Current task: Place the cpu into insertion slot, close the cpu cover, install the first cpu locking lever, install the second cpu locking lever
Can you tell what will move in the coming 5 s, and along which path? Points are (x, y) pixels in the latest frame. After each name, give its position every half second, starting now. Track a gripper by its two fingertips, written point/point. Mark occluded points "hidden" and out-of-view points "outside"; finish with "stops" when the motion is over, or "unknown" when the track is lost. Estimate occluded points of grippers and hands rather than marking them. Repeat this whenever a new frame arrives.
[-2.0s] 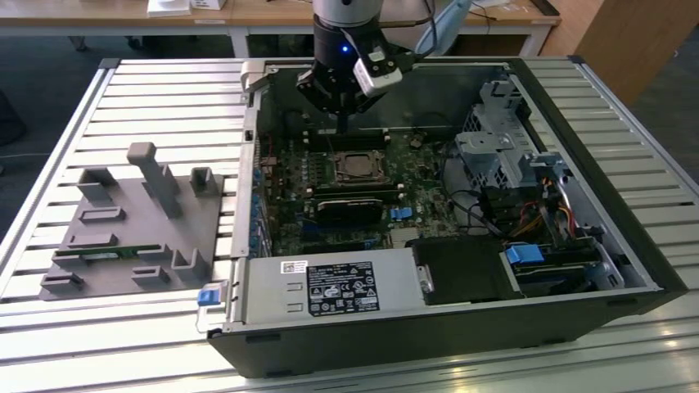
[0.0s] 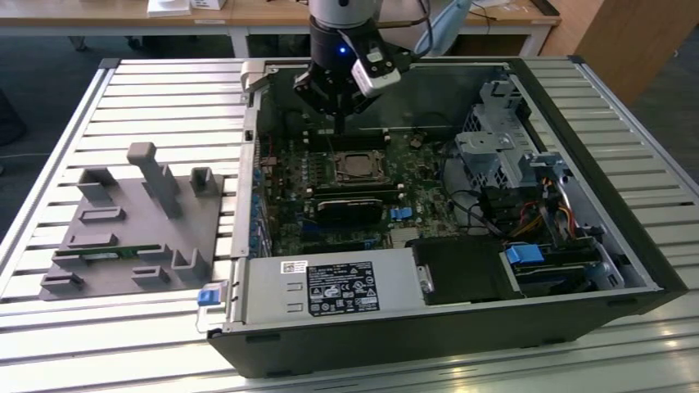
gripper: (340, 138)/(339, 138) (333, 139)/(333, 139) (327, 141)/(327, 141) (323, 144)/(322, 144) (321, 143)/(320, 143) (319, 141)/(318, 141) (318, 138)/(317, 138) (320, 137)/(320, 137) (326, 137)/(325, 137) stops

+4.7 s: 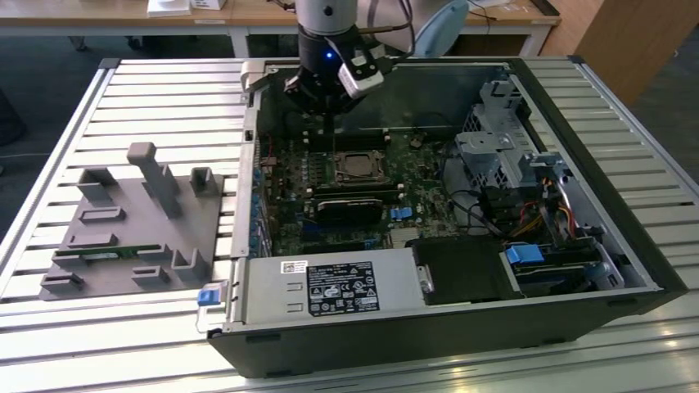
metal CPU locking lever: (333, 142) (334, 142) (338, 142) (346, 143) (351, 144) stops
gripper: (329, 137)/(329, 137) (329, 137)/(329, 137) (331, 137)/(330, 137) (336, 137)/(336, 137) (344, 138)/(343, 138) stops

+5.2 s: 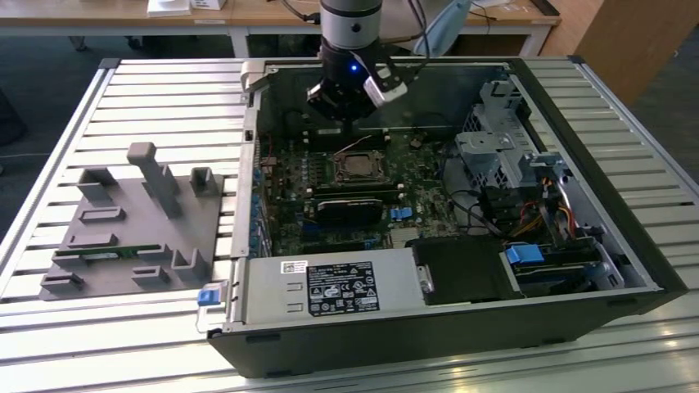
gripper: (346, 140)/(346, 140) (346, 141)/(346, 141) (346, 143)/(346, 143) (350, 143)/(349, 143) (350, 144)/(350, 144) (351, 144)/(350, 144) (351, 144)/(351, 144) (353, 145)/(353, 145) (356, 145)/(355, 145) stops

